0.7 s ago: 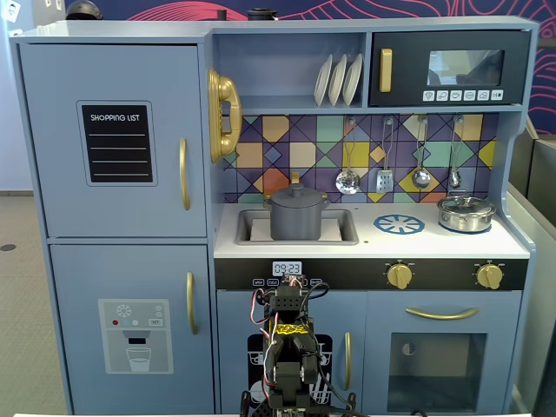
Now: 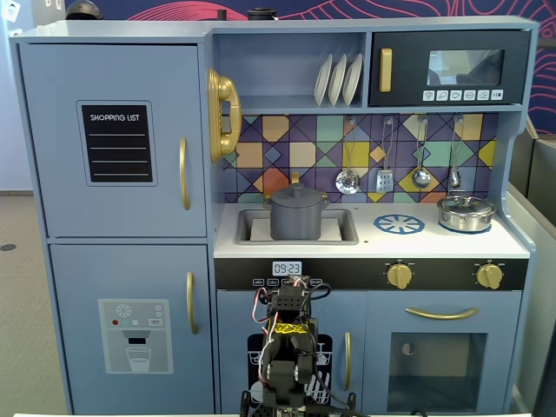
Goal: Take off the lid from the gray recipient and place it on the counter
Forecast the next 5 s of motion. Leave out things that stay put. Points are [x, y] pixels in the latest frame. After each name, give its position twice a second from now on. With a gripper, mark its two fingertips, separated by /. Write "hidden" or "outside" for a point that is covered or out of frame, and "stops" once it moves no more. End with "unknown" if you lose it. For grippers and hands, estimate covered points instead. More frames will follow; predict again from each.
gray pot lid: [296, 196] [296, 196] [296, 196] [296, 196] [296, 196] [296, 196] [299, 191] [301, 185] [315, 181] [366, 189] [392, 208]
black robot gripper: [294, 306]/[300, 306] [288, 252]/[296, 252] [282, 199]/[292, 199] [286, 193]/[309, 191] [288, 189]/[314, 187] [290, 189]/[308, 187] [293, 183]/[308, 182] [296, 178]/[308, 177] [309, 174]/[320, 174] [361, 180]/[371, 182] [386, 198]/[397, 201]

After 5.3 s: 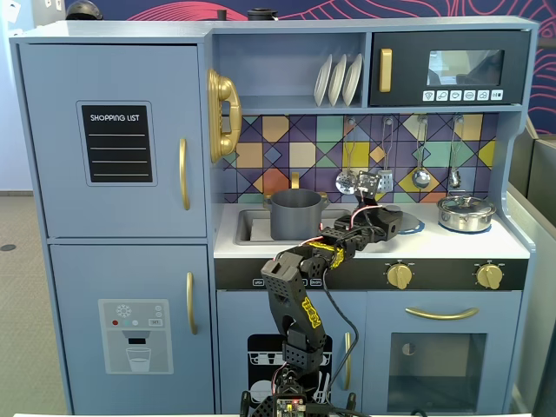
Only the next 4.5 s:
gray pot lid: [394, 220] [390, 230] [389, 233] stops
black robot gripper: [387, 210]/[398, 213] [385, 220]/[395, 223] [384, 223]/[399, 226] [385, 225]/[404, 227] [379, 221]/[402, 223] [347, 209]/[366, 212] [303, 256]/[317, 260] [288, 297]/[294, 297] [289, 305]/[295, 305] [290, 306]/[296, 306]

